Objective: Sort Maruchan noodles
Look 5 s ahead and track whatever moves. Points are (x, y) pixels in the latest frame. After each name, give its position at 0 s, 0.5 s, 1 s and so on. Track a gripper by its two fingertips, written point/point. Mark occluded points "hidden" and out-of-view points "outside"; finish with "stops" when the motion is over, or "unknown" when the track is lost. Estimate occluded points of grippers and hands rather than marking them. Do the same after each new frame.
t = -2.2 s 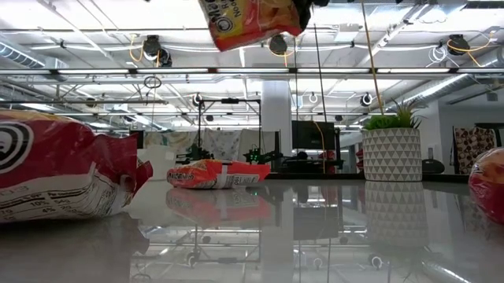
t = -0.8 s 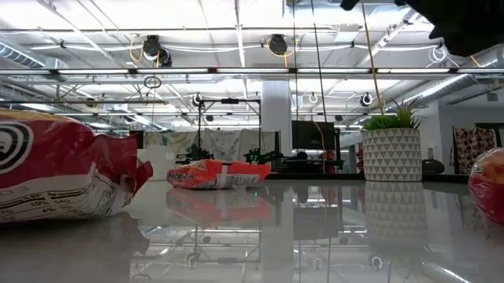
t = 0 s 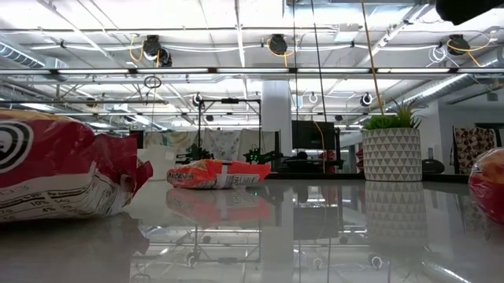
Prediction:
orange chicken ramen packet: hidden hidden hidden hidden hidden hidden hidden hidden (197, 7) (161, 40) (139, 83)
robot's left gripper: outside outside outside outside outside outside outside outside outside (156, 36)/(163, 36) (133, 80)/(140, 82)

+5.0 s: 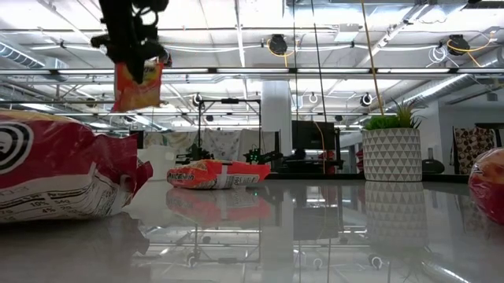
orange chicken ramen packet: (139, 83) (134, 118) (121, 130) (121, 136) (121, 141) (123, 153) stops
robot's left gripper: (133, 80)/(140, 82) (129, 113)/(136, 115) (115, 124)/(123, 126) (114, 129)/(123, 131) (111, 129)/(124, 132) (110, 128)/(124, 133) (127, 130)/(139, 133) (155, 113)/(166, 117) (142, 89)/(151, 89) (133, 64)/(140, 57) (139, 58)/(146, 49)
robot's right gripper: outside outside outside outside outside outside outside outside (230, 45)/(235, 61) (247, 118)/(252, 122) (258, 159)/(263, 156)

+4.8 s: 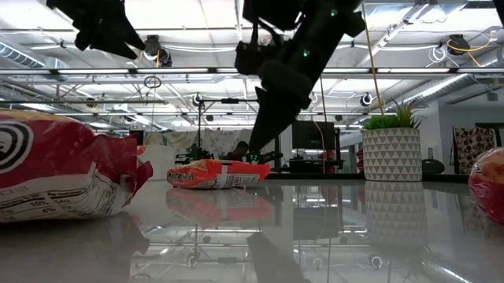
orange chicken ramen packet: (217, 175) (217, 175) (217, 175) (213, 173) (206, 173) (205, 172) (213, 151) (232, 128) (232, 125) (234, 123) (237, 123)
robot's left gripper: (137, 59)/(145, 50) (139, 58)/(146, 49) (142, 53)/(149, 44) (144, 51)/(151, 41) (145, 51)/(151, 41) (144, 51)/(151, 42) (153, 63)/(159, 55) (174, 78)/(174, 68) (195, 95)/(197, 89) (202, 97)/(206, 89) (214, 118)/(218, 111)
robot's right gripper: (250, 146)/(256, 147) (259, 165)/(265, 161) (272, 186)/(274, 183) (261, 184)/(263, 183) (247, 175)/(249, 176) (255, 176)/(255, 176) (251, 113)/(251, 113) (240, 78)/(240, 78) (246, 78)/(246, 78) stops

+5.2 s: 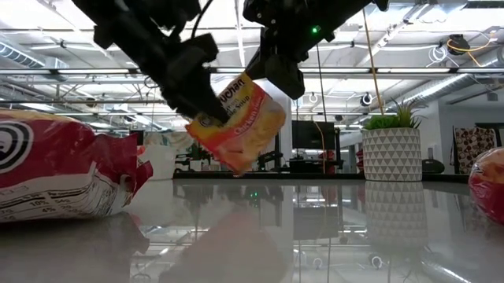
orange chicken ramen packet: (237, 123) (233, 123) (232, 123) (202, 101) (154, 82) (140, 77) (152, 72) (146, 85) (136, 106) (126, 128) (121, 143)
robot's left gripper: (217, 126)/(225, 120) (218, 128)/(222, 125) (218, 128)/(221, 125) (196, 106)/(199, 104) (133, 85)/(139, 86) (132, 86)/(141, 86) (143, 76)/(153, 76) (140, 79)/(149, 81) (120, 107)/(130, 110) (108, 132)/(118, 134) (108, 137)/(118, 140)
robot's right gripper: (245, 78)/(245, 78) (245, 78)/(245, 78) (245, 79)/(246, 76) (263, 46)/(267, 37) (267, 38)/(271, 30) (302, 21)/(305, 10) (324, 13)/(324, 13) (340, 5)/(340, 5) stops

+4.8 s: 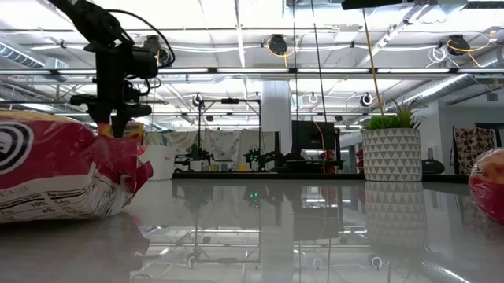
dark red roast beef ramen packet: (498, 186) (498, 186) (498, 186) (498, 186) (498, 186) (498, 186) (498, 186) (498, 186) (498, 186) (468, 188) (439, 191)
robot's left gripper: (108, 138)/(117, 140) (109, 137)/(119, 140) (103, 135)/(123, 139) (104, 103)/(123, 103) (122, 91)/(137, 85) (137, 100)/(149, 87) (152, 67)/(159, 27) (117, 44)/outside (79, 32)/outside (48, 36)/outside (13, 40)/outside
robot's right gripper: (340, 4)/(340, 4) (340, 4)/(340, 4) (340, 3)/(340, 3) outside outside outside outside outside outside outside (391, 110)/(391, 110)

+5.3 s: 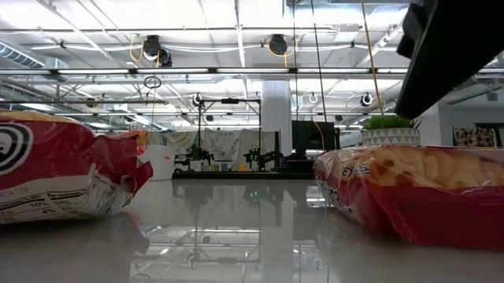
dark red roast beef ramen packet: (421, 193) (421, 193) (421, 193) (421, 193) (421, 196) (422, 198) (384, 143) (329, 77) (262, 29) (238, 32) (234, 35)
robot's left gripper: outside (20, 43)/outside (60, 66)/outside (53, 66)/outside (52, 67)/outside (61, 70)/outside (73, 69)/outside (113, 40)/outside outside (207, 12)/outside (193, 64)/(196, 28)
robot's right gripper: (409, 95)/(409, 95) (435, 93)/(430, 95) (398, 117)/(387, 120) (471, 130)/(433, 123) outside/(449, 178) (484, 210)/(452, 198) (438, 165)/(438, 165) (306, 1)/(306, 1) outside outside outside

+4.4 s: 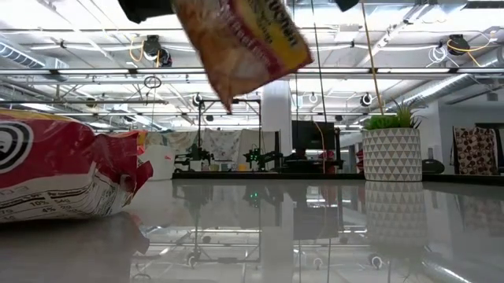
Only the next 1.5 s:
dark red roast beef ramen packet: (239, 31) (234, 34) (230, 37) (226, 39)
robot's left gripper: (202, 6)/outside (198, 56)/(200, 18) (196, 55)/(199, 24) (199, 47)/(201, 35)

